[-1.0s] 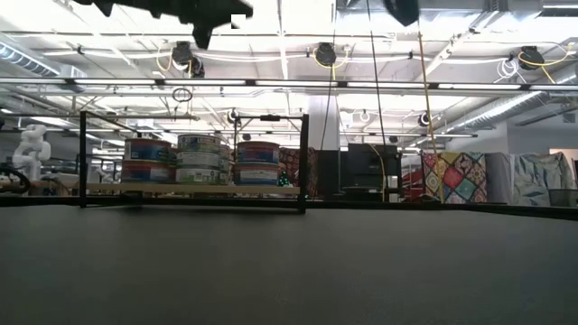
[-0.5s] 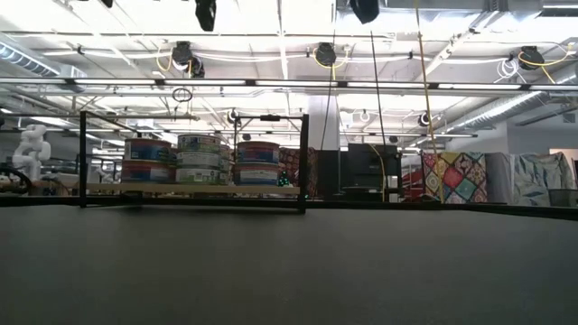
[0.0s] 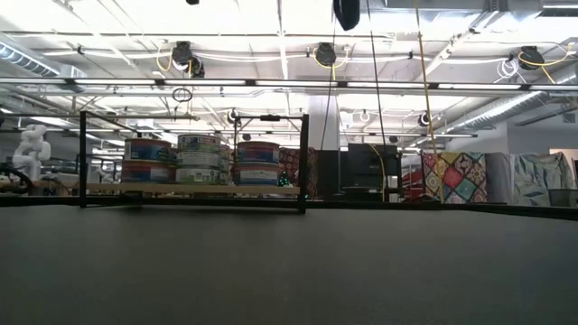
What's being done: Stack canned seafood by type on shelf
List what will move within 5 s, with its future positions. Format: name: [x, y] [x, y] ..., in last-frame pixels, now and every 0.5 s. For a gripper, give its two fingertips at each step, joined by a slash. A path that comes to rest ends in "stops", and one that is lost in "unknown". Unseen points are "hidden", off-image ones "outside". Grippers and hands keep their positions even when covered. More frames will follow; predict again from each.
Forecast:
left gripper: outside outside outside outside [148, 40]/[148, 44] [157, 75]/[157, 78] [158, 83]/[158, 87] [159, 91]/[159, 96] stops
right gripper: outside outside outside [387, 24]/[387, 29] [403, 65]/[404, 69] [414, 110]/[415, 115] stops

